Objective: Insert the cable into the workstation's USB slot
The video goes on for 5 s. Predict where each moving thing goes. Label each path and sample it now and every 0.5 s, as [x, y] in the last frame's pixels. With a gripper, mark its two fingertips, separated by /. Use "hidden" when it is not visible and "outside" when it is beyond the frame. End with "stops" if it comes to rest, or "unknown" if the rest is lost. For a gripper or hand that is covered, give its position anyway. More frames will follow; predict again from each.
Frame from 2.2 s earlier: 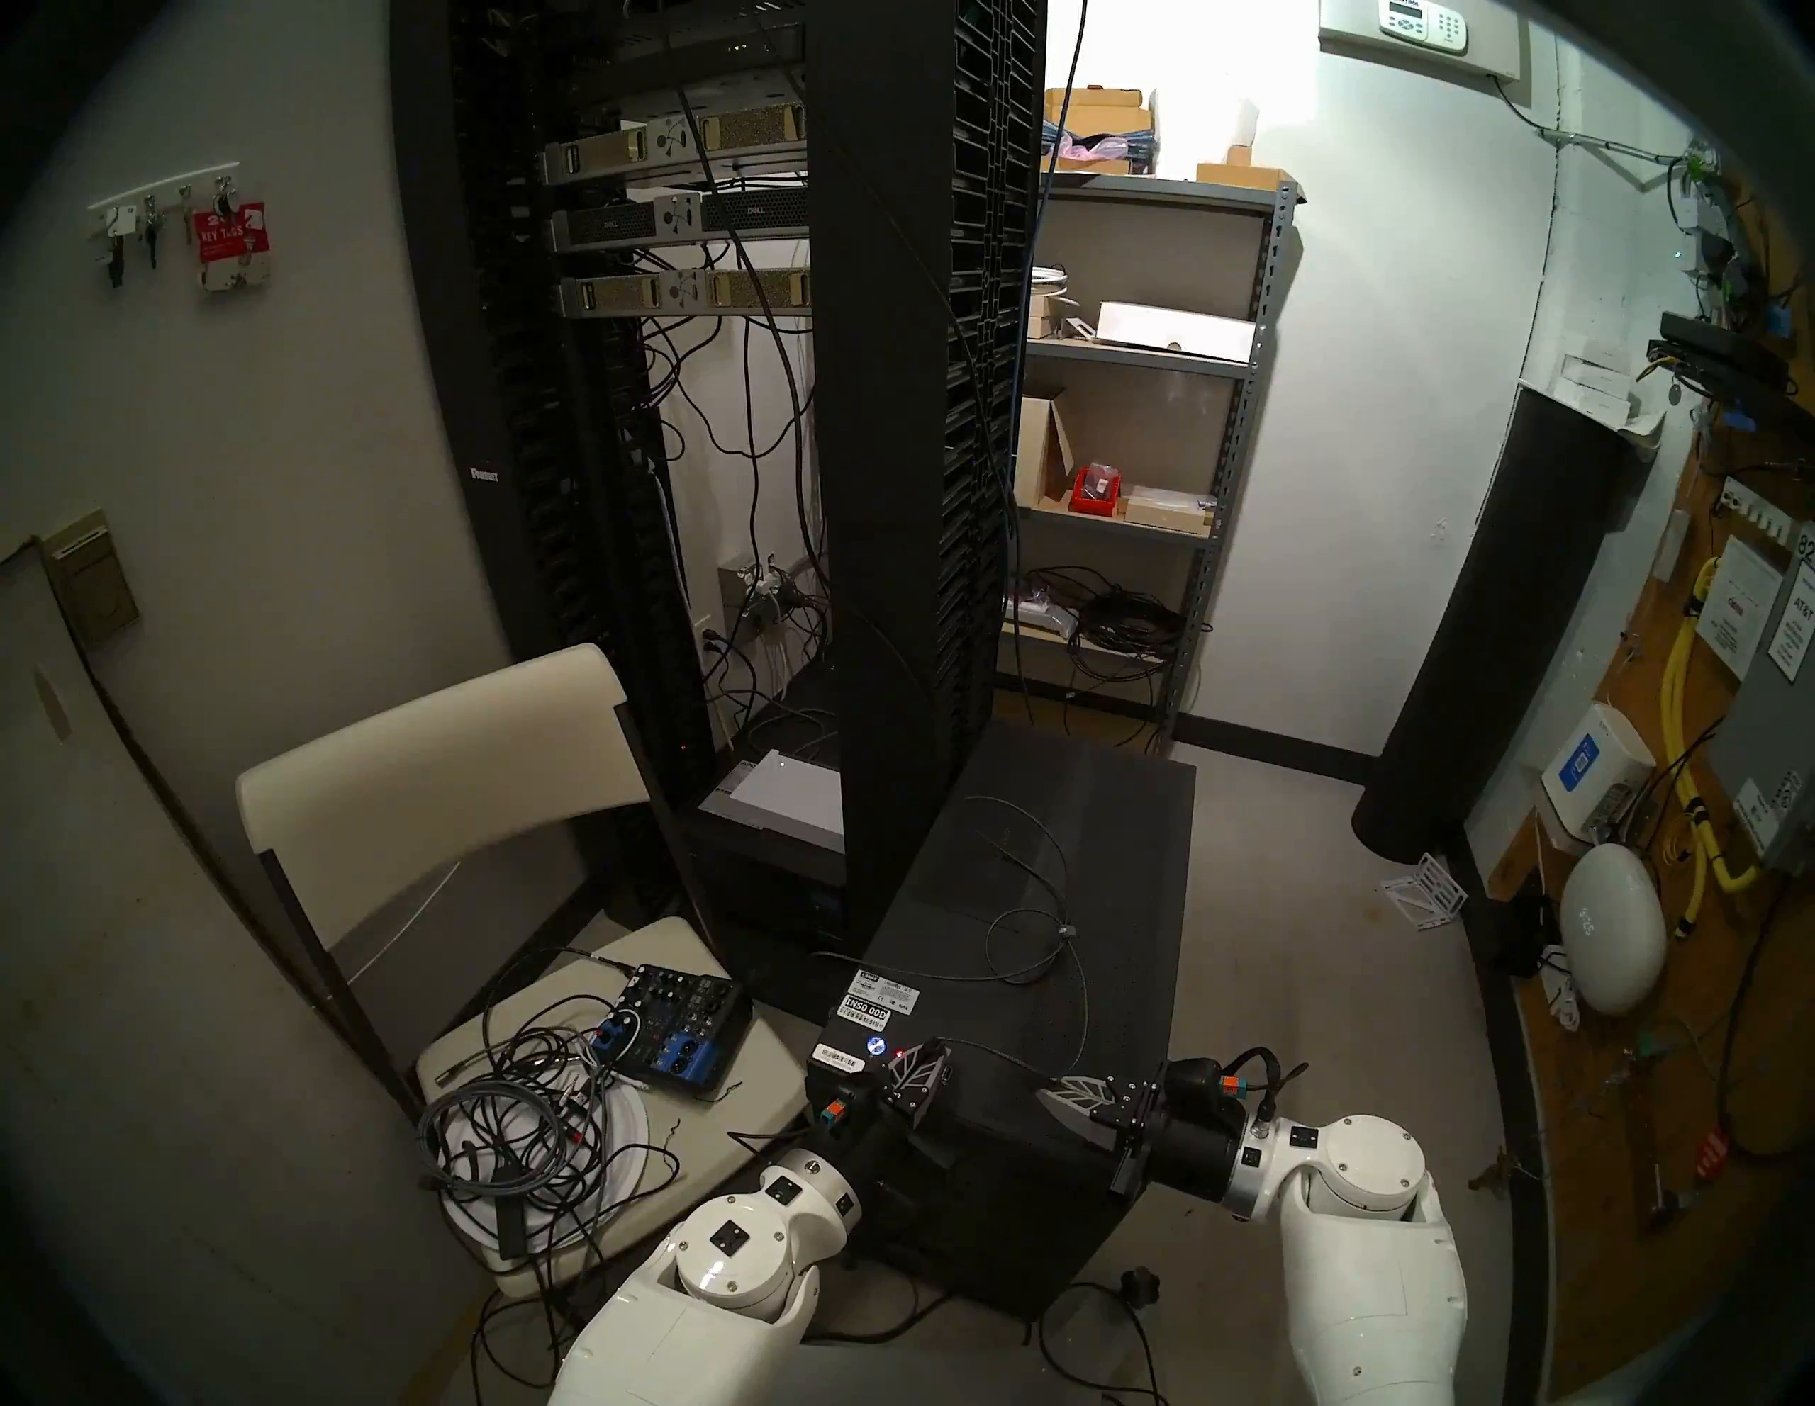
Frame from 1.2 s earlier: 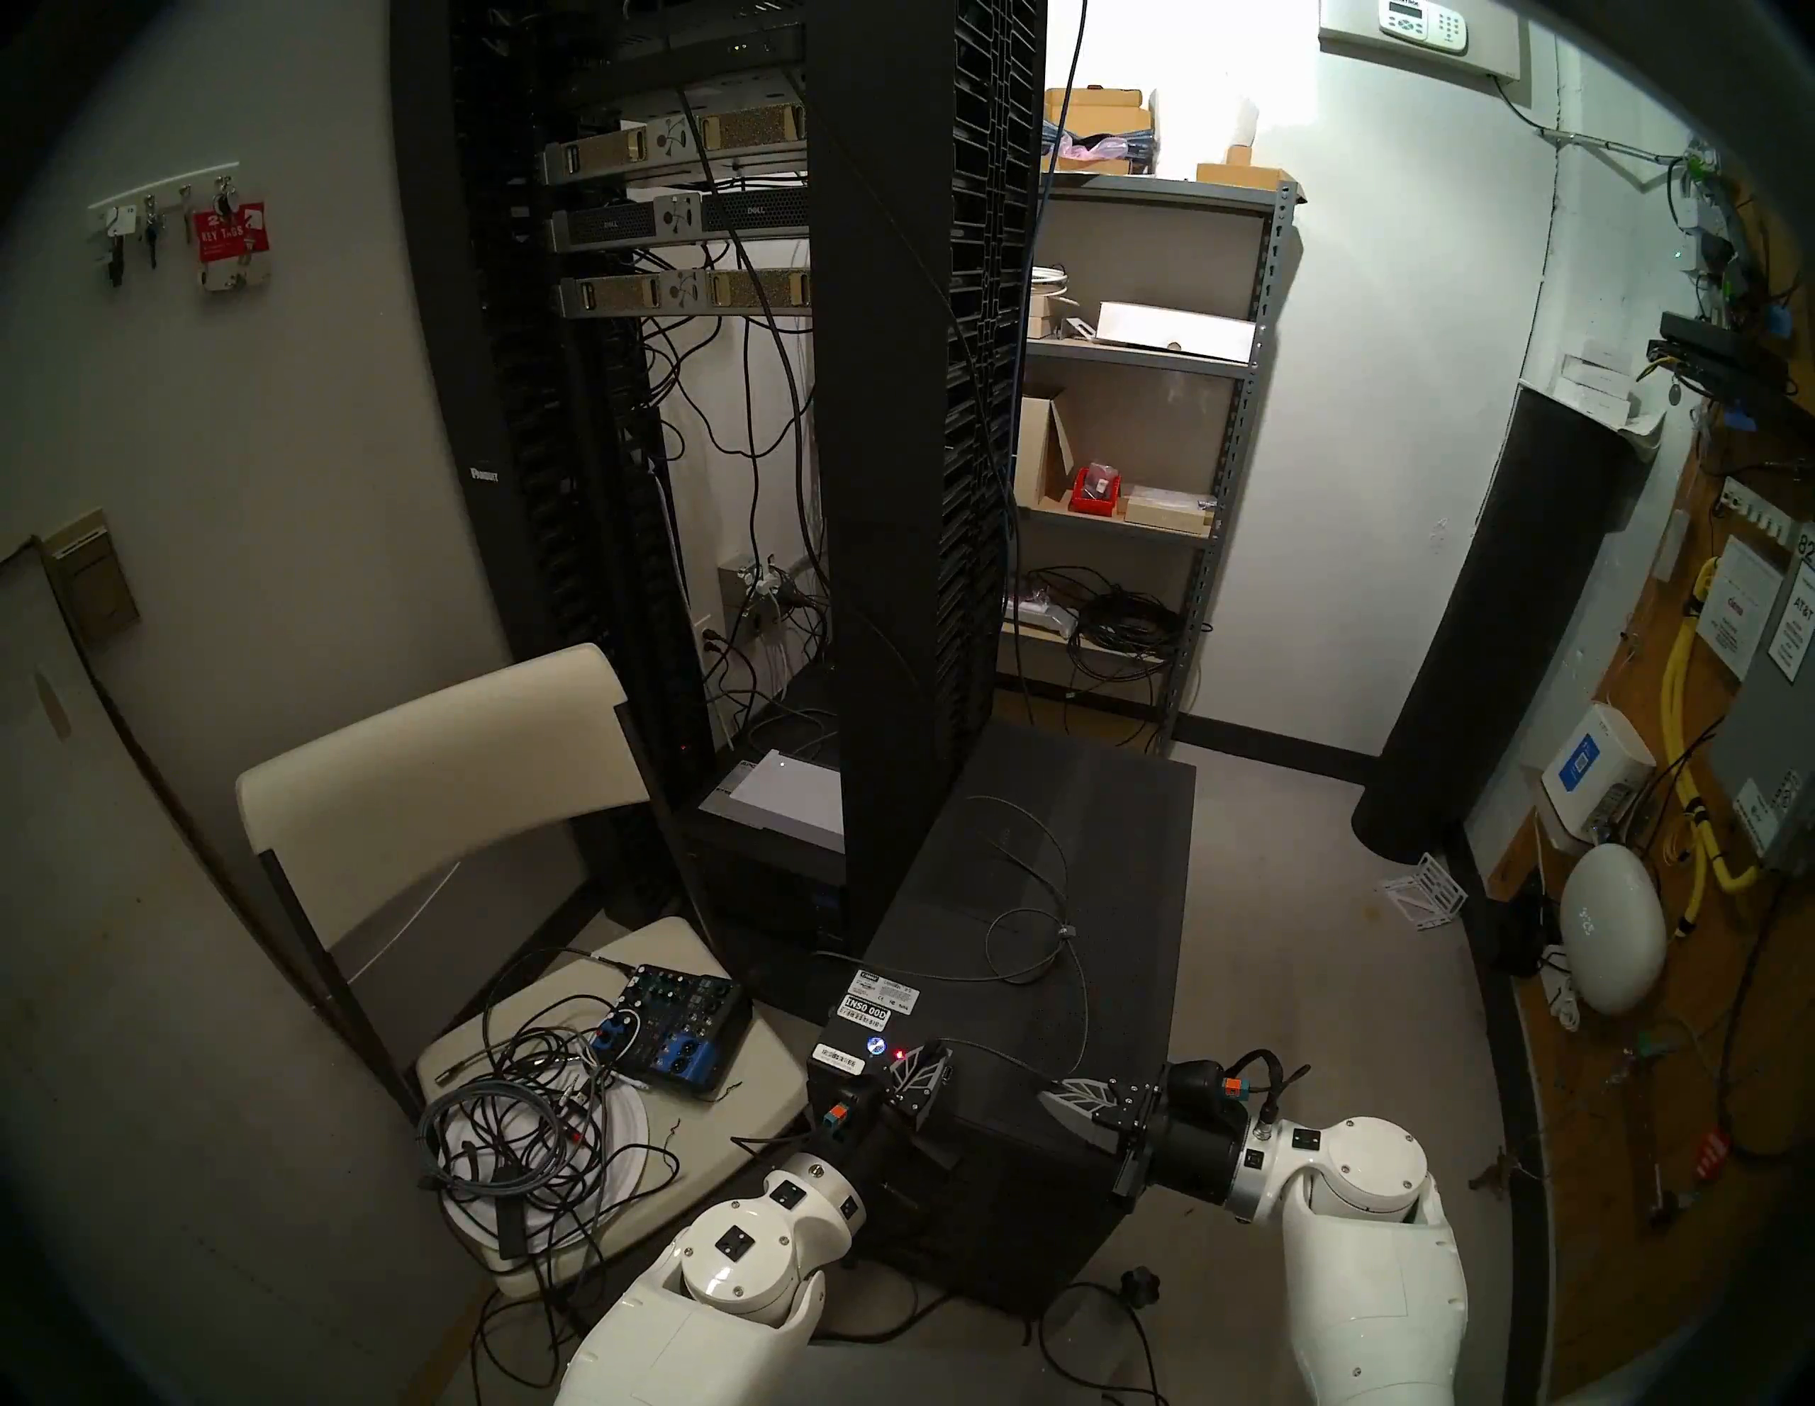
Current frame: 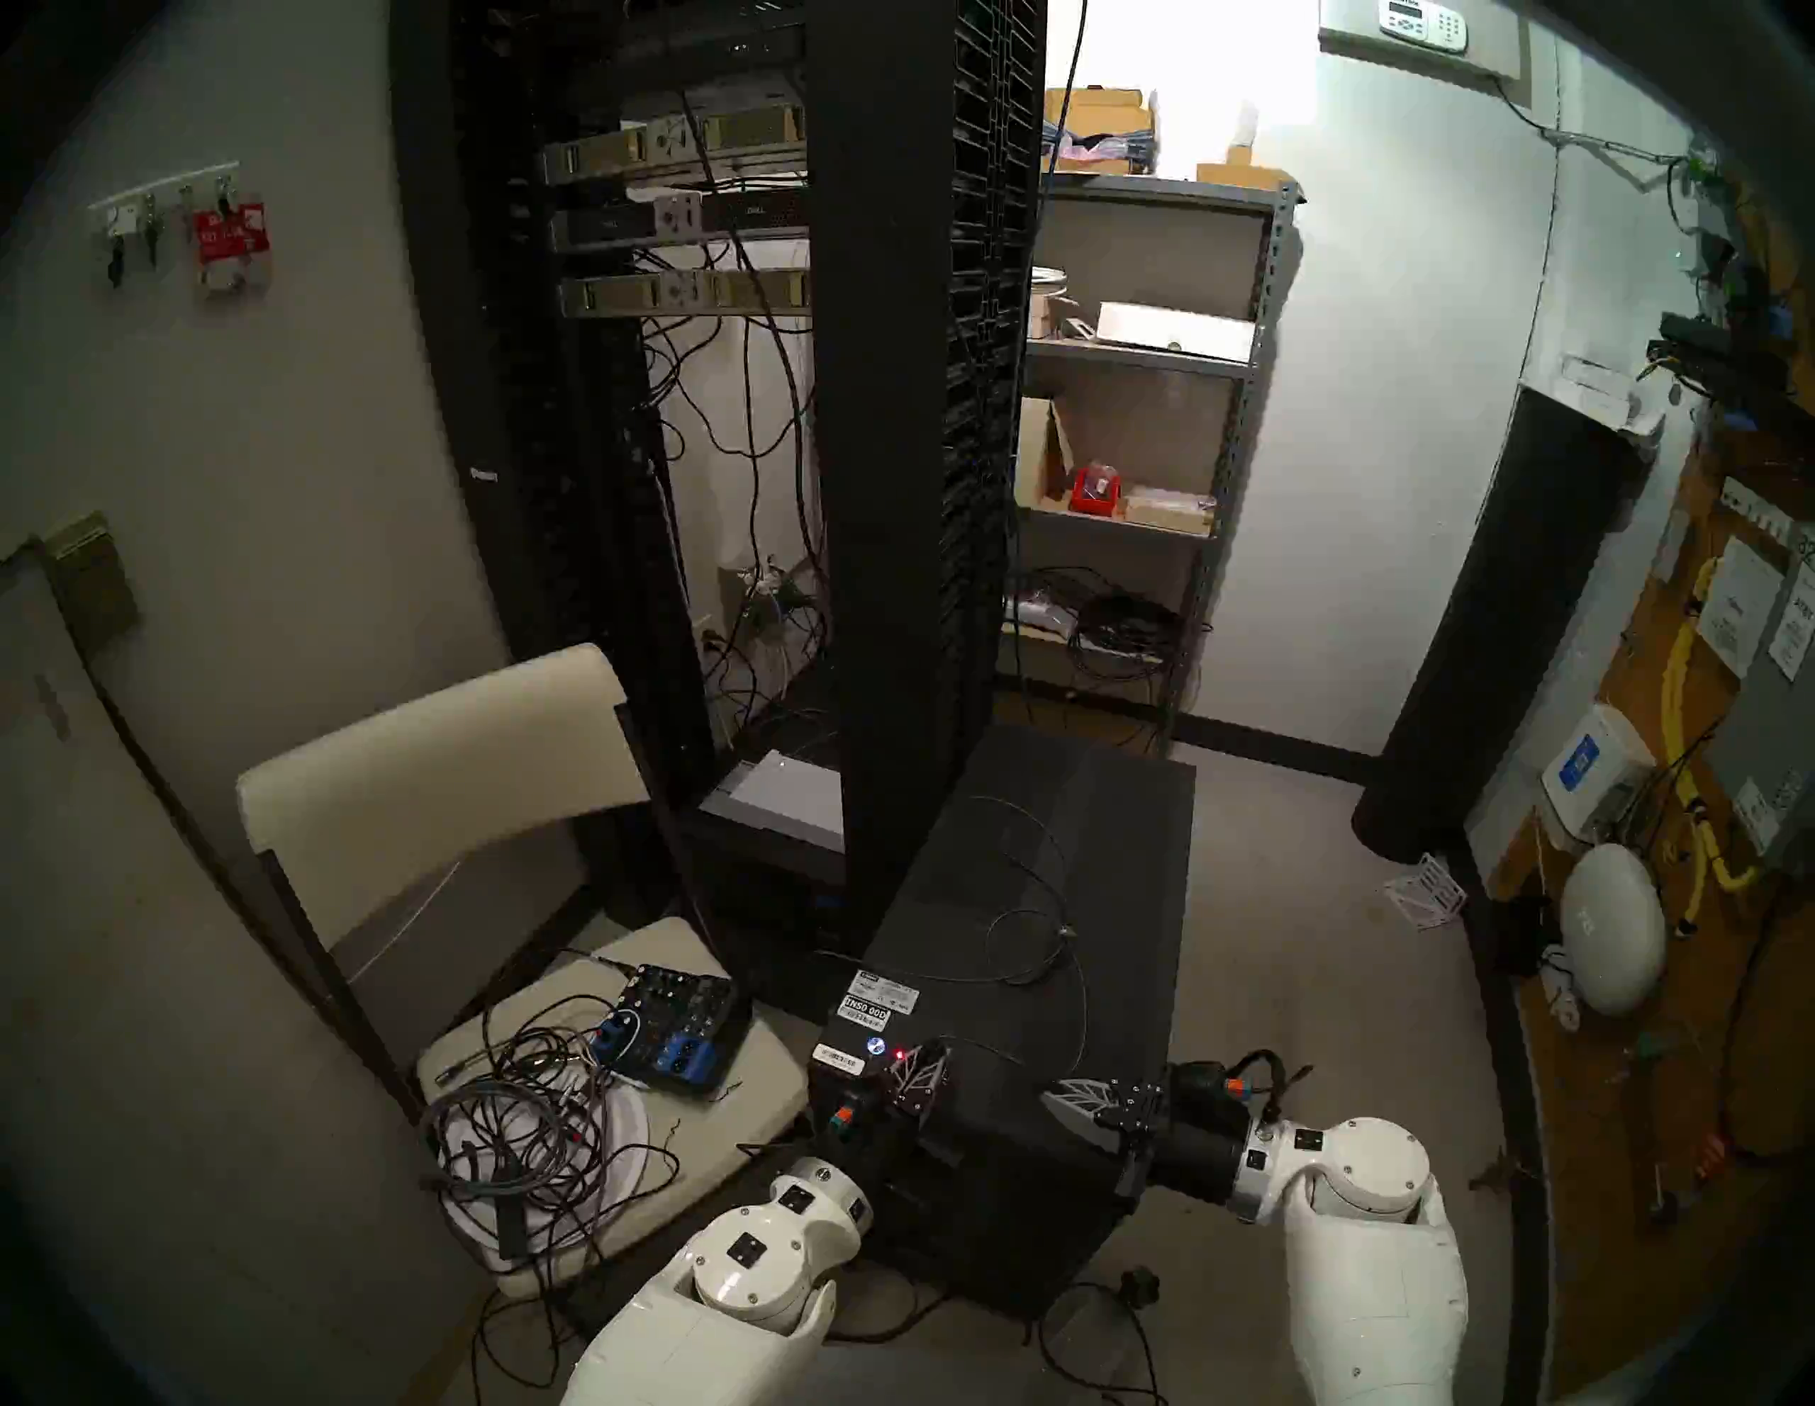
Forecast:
robot's right gripper: [1035, 1082]/[1034, 1084] [1038, 1082]/[1037, 1084] [1040, 1082]/[1039, 1084] [1038, 1083]/[1037, 1085] [1036, 1082]/[1035, 1084] [1034, 1083]/[1033, 1085] [1028, 1080]/[1027, 1082] [1026, 1076]/[1025, 1078] [1020, 1087]/[1019, 1089] [999, 1104]/[995, 1117] [972, 1108]/[963, 1129]

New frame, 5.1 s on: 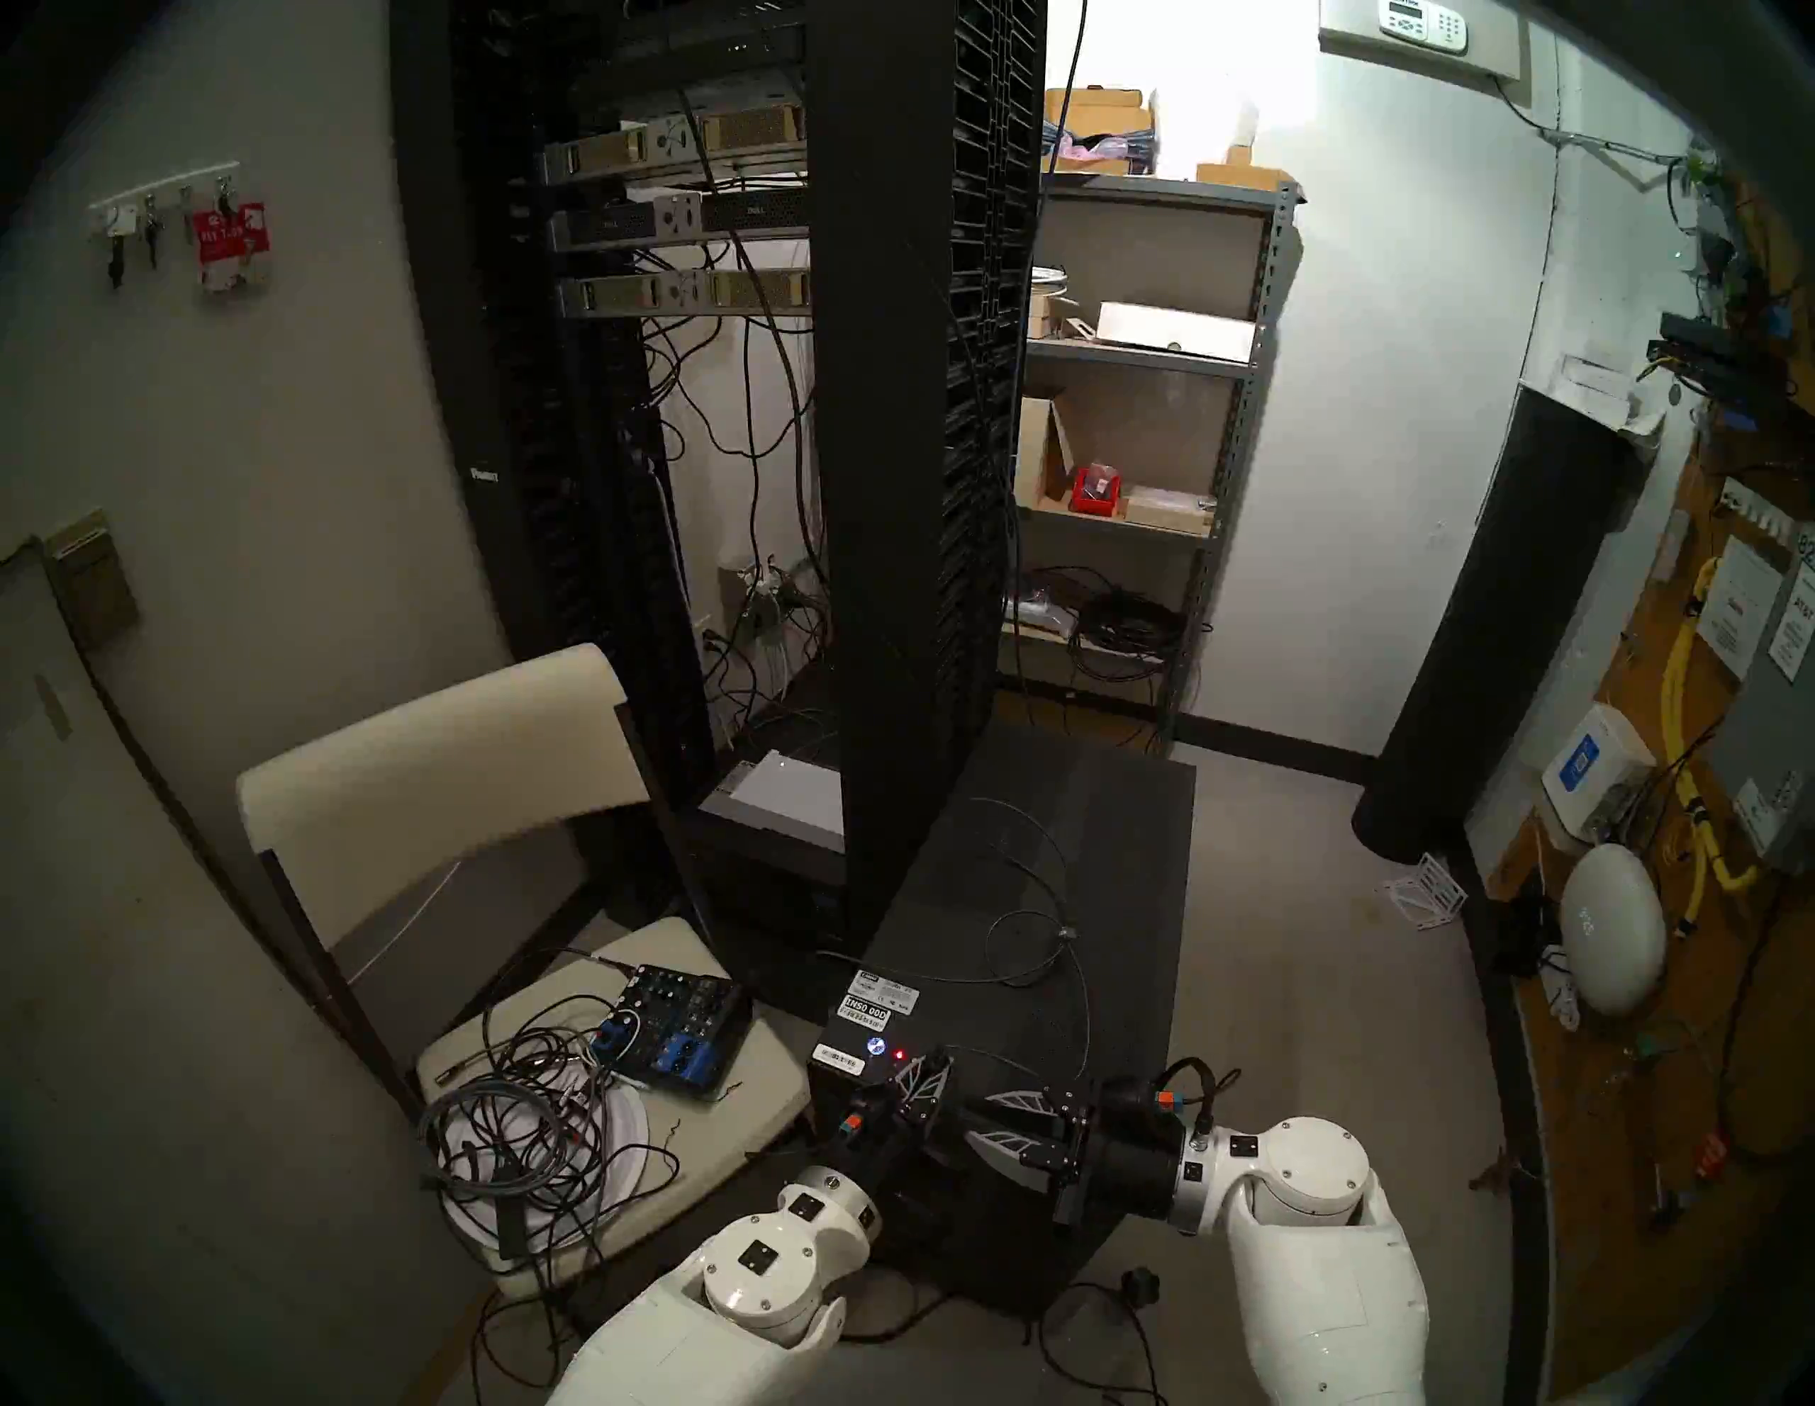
thin black USB cable: [1021, 950] [1018, 941] [1013, 934] [1006, 927] [998, 921] stops
robot's left gripper: [939, 1056]/[944, 1058] [939, 1056]/[943, 1058] [940, 1056]/[944, 1058] [940, 1057]/[944, 1059] [940, 1058]/[945, 1060] [938, 1059]/[943, 1060] [938, 1061]/[943, 1063] [940, 1064]/[945, 1066] [898, 1042]/[965, 1076] [829, 995]/[897, 1029] [817, 991]/[885, 1024]
robot's right gripper: [969, 1101]/[958, 1124] [962, 1059]/[940, 1100] [954, 1062]/[933, 1094] [948, 1053]/[927, 1083] [941, 1044]/[921, 1071] [933, 1049]/[924, 1061] [929, 1056]/[928, 1058] [929, 1058]/[928, 1061] [937, 1037]/[936, 1039] stops

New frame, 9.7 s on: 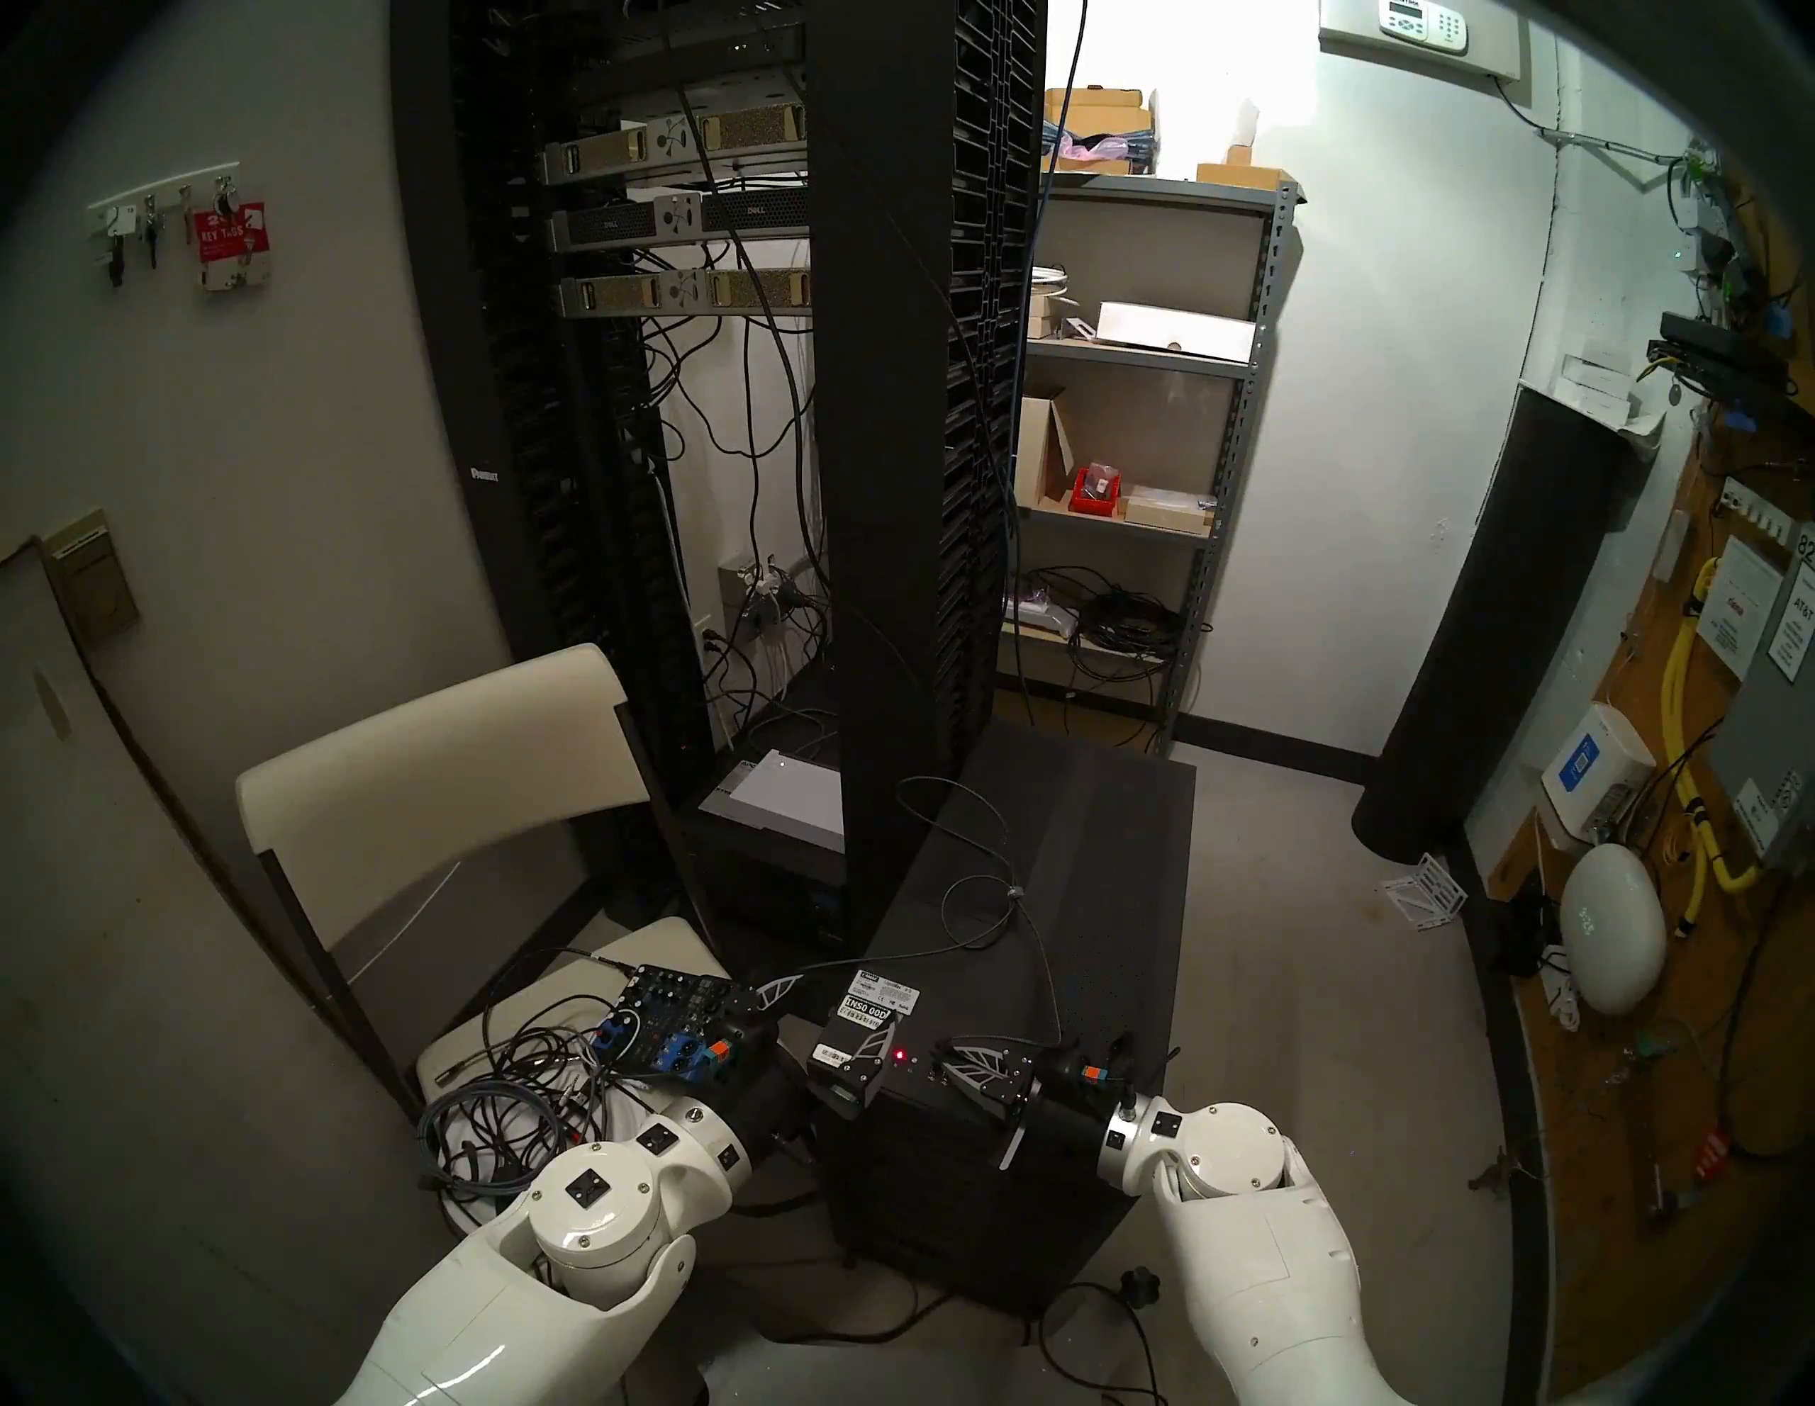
robot's right gripper: [940, 1052]/[939, 1054] [937, 1054]/[935, 1056] [936, 1053]/[934, 1056] [940, 1052]/[938, 1055] [951, 1052]/[932, 1079] [968, 1035]/[939, 1080] [1009, 1081]/[981, 1124] [1046, 1081]/[1019, 1130] [1123, 999]/[1086, 1042] [1158, 933]/[1105, 973] [1172, 918]/[1112, 961]

